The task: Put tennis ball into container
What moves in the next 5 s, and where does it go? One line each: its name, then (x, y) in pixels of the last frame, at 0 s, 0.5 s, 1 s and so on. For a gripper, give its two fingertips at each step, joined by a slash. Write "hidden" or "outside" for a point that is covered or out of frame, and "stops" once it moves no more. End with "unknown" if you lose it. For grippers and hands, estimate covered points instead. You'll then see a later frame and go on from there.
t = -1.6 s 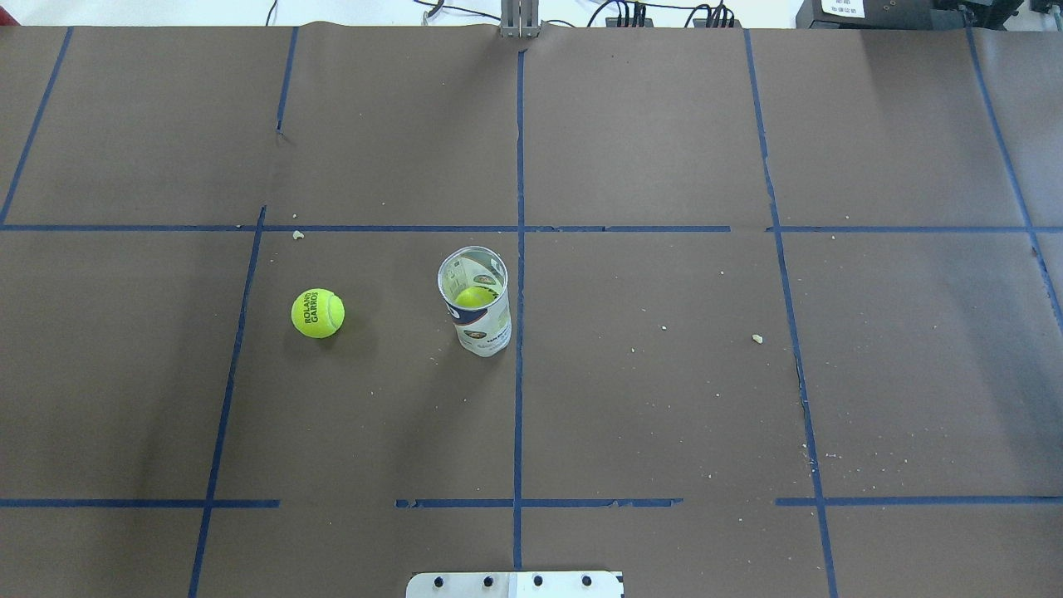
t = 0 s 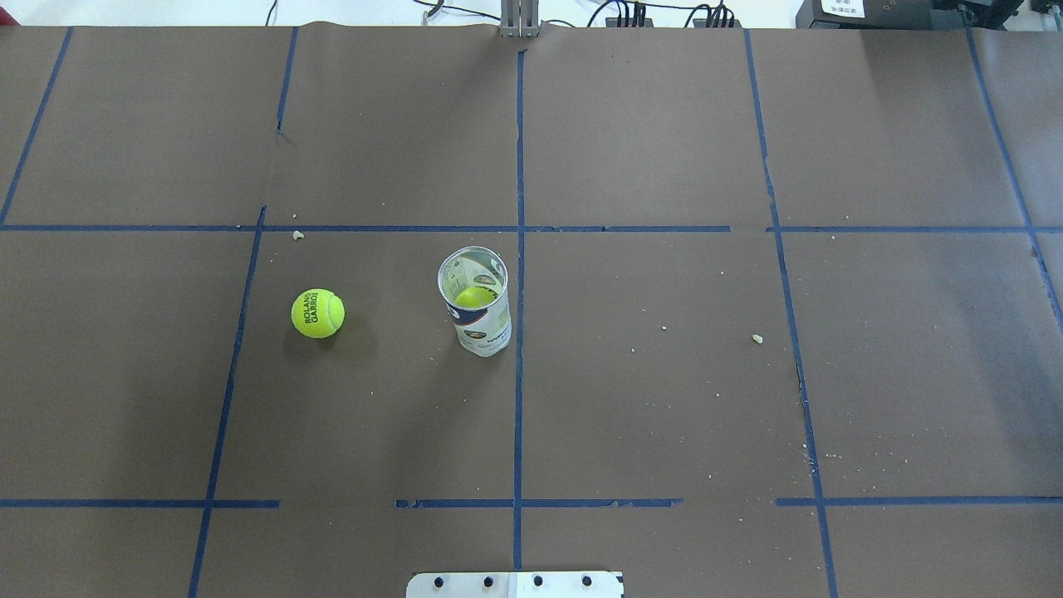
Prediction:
yellow tennis ball: (317, 314) (317, 314) (317, 314) (317, 314) (317, 314) (317, 314) (317, 314) (317, 314) (317, 314) (317, 314) (261, 264)
robot's left gripper: outside outside (26, 176)/(103, 162) (147, 216)/(219, 198) (230, 262)/(298, 248) (261, 285)/(325, 273) (272, 302)/(335, 292) (277, 305)/(338, 296) (282, 311)/(342, 302) (298, 315)/(342, 309) (234, 265)/(285, 257)

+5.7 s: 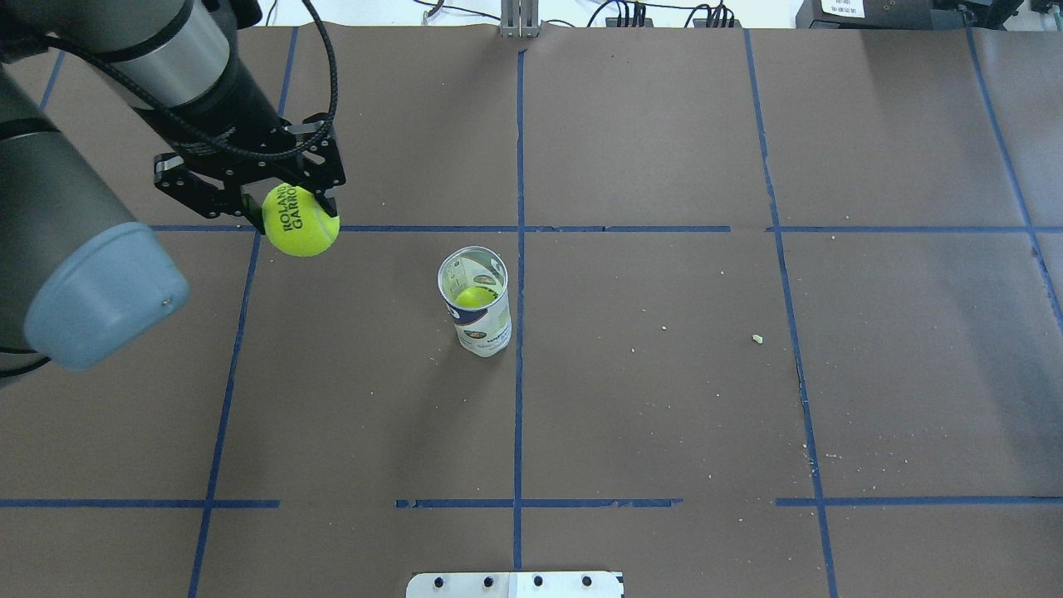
yellow tennis ball: (301, 219) (389, 237) (454, 251) (466, 260) (472, 282) stops
robot's left gripper: (272, 227)/(330, 213) (387, 240)/(440, 223) (430, 260)/(482, 242) (437, 265)/(488, 249) (417, 271)/(495, 242) (372, 258)/(451, 227) (218, 187)/(295, 166) (27, 166)/(100, 169) outside outside outside

